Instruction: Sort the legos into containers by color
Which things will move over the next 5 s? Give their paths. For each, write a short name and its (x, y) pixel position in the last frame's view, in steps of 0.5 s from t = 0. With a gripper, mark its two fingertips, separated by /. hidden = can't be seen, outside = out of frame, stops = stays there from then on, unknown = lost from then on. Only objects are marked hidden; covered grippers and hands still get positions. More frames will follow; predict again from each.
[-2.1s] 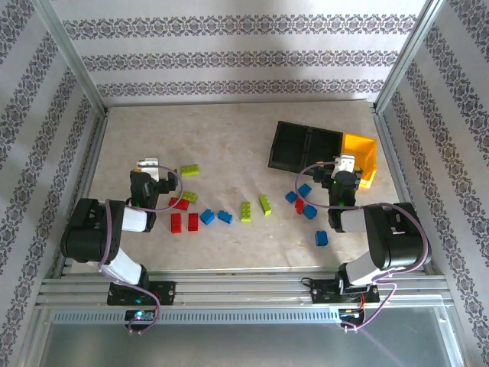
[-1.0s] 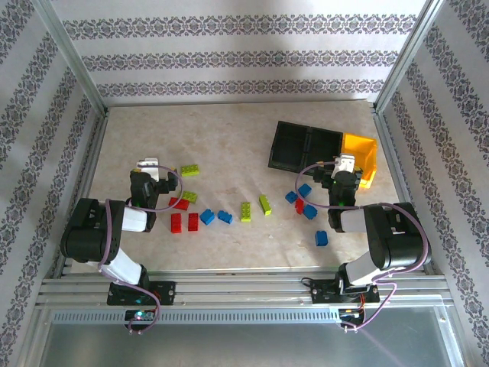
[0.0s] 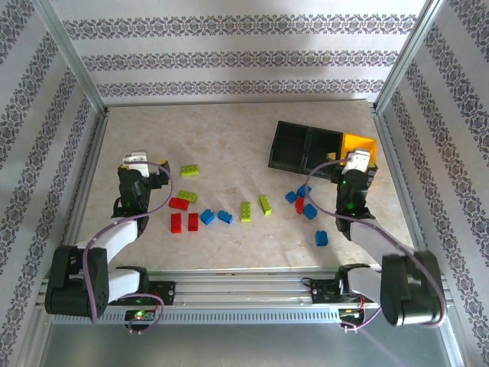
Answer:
joined black and yellow bins: (322, 154) (322, 154) (322, 154) (308, 154) (285, 155) (263, 155) (259, 154) (256, 153) stops
robot's left gripper: (133, 163)/(161, 161) (126, 161)/(153, 154) (127, 165)/(154, 156) (129, 168)/(155, 158) (130, 169)/(155, 159) (132, 170)/(157, 159) (134, 172)/(158, 161) (134, 178)/(158, 167) (137, 179)/(161, 168) (139, 188)/(162, 175) (139, 188)/(161, 175)
robot's right gripper: (335, 155)/(364, 161) (340, 154)/(363, 163) (337, 150)/(354, 159) (333, 153)/(339, 156) (313, 154)/(318, 155) (278, 153)/(283, 154) (267, 151)/(275, 152) (263, 152)/(280, 154) (278, 153)/(296, 156) (305, 184)/(321, 192) (298, 183)/(312, 191)

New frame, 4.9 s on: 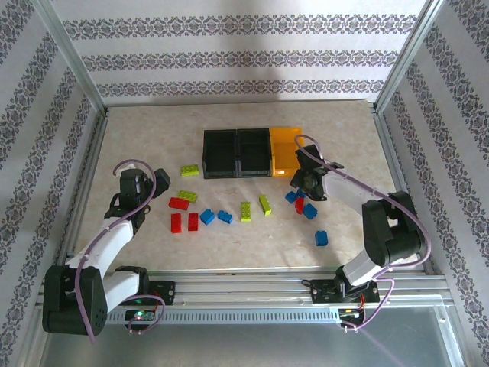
blue lego brick: (304, 190) (304, 190) (304, 190) (304, 189) hidden hidden hidden (282, 161) stops
robot's left gripper: (139, 188)/(161, 175) (139, 189)/(161, 176) (140, 190)/(162, 177) (139, 191)/(161, 177) (139, 190)/(161, 177) (139, 189)/(161, 175) (139, 189)/(161, 175) (141, 186)/(164, 173) (144, 190)/(168, 179) (156, 212)/(180, 204) (162, 225)/(183, 220)
robot's right gripper: (299, 183)/(313, 191) (300, 187)/(310, 193) (299, 189)/(308, 195) (300, 187)/(307, 191) (293, 161)/(300, 164) (282, 146)/(289, 148) (284, 154)/(291, 155) (282, 153)/(293, 155) (282, 151)/(297, 154) (287, 160)/(313, 165) (302, 170)/(328, 179)

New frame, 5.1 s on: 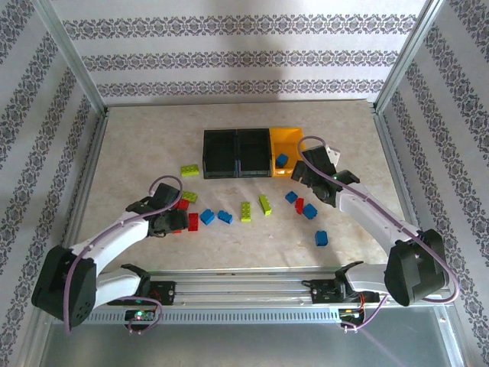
red lego brick: (176, 223) (175, 223) (173, 223) hidden hidden hidden hidden (224, 162) stops
robot's left gripper: (163, 226)/(183, 222) (165, 227)/(180, 224) (168, 225)/(176, 223) (179, 181)/(187, 180) (200, 152)/(208, 151) (215, 149)/(222, 149) (214, 154)/(222, 154) (213, 156)/(224, 155) (205, 146)/(224, 144) (192, 153)/(218, 150) (181, 158)/(208, 154)
robot's right gripper: (302, 170)/(329, 180) (302, 170)/(328, 181) (303, 171)/(329, 182) (305, 174)/(331, 186) (310, 182)/(335, 196) (312, 203)/(338, 217) (312, 223)/(333, 236) (311, 230)/(329, 242) (310, 231)/(327, 241) (308, 231)/(322, 239) (309, 232)/(319, 237)

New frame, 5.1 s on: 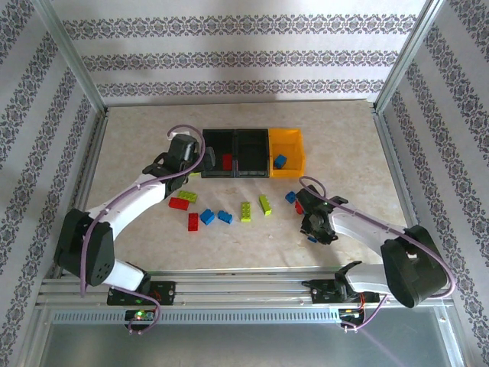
blue lego brick: (314, 236) hidden hidden hidden hidden (288, 156) (290, 154) hidden (290, 154) stops
robot's left gripper: (180, 158)/(207, 154) (175, 161)/(201, 156) (174, 162)/(200, 156) (173, 163)/(199, 157) (171, 171)/(197, 165) (170, 170)/(196, 164) (170, 171)/(196, 164) (169, 173)/(195, 166) (169, 176)/(195, 170) stops
robot's right gripper: (309, 232)/(318, 236) (295, 211)/(303, 214) (283, 165)/(291, 166) (284, 149)/(292, 150) (285, 152)/(293, 152) (284, 153)/(295, 153) (286, 147)/(298, 148) (285, 156)/(312, 159) (302, 192)/(329, 199) (304, 215)/(323, 221) (308, 213)/(326, 219)

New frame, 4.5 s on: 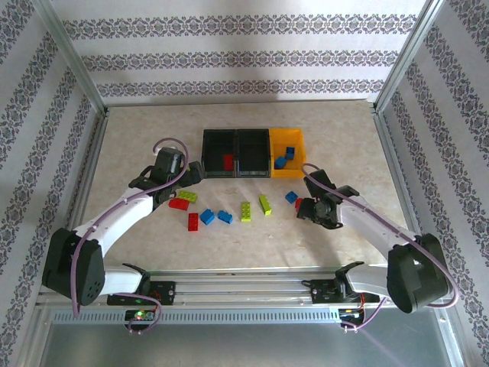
robot's right gripper: (304, 214)/(324, 220) (308, 214)/(325, 220) (311, 203)/(327, 210) (311, 201)/(327, 207) (311, 199)/(327, 206) (311, 203)/(326, 210) (311, 197)/(325, 203) (312, 199)/(322, 204) (312, 202)/(321, 206) (310, 193)/(317, 196) (293, 158)/(300, 160)

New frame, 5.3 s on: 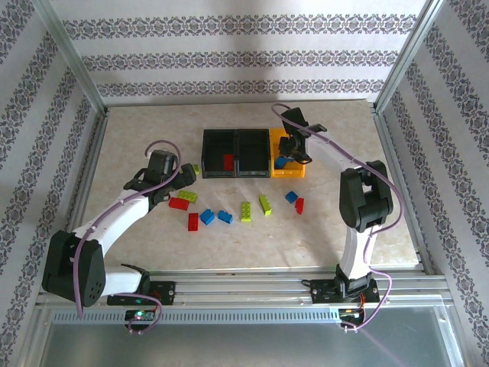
red lego brick: (179, 203) (179, 203) (179, 203) (179, 203) hidden (176, 203) (172, 203) (168, 204) (167, 204) stops
robot's left gripper: (163, 181)/(188, 173) (162, 181)/(187, 173) (162, 182)/(187, 174) (160, 198)/(185, 191) (164, 211)/(188, 207) (163, 205)/(187, 202) (162, 201)/(181, 198) (154, 200)/(178, 194) (157, 205)/(180, 200) (156, 206)/(175, 202) (156, 210)/(173, 205)
robot's right gripper: (287, 153)/(294, 154) (286, 156)/(295, 158) (284, 156)/(298, 158) (280, 153)/(306, 157) (288, 156)/(315, 163) (291, 159)/(318, 166) stops

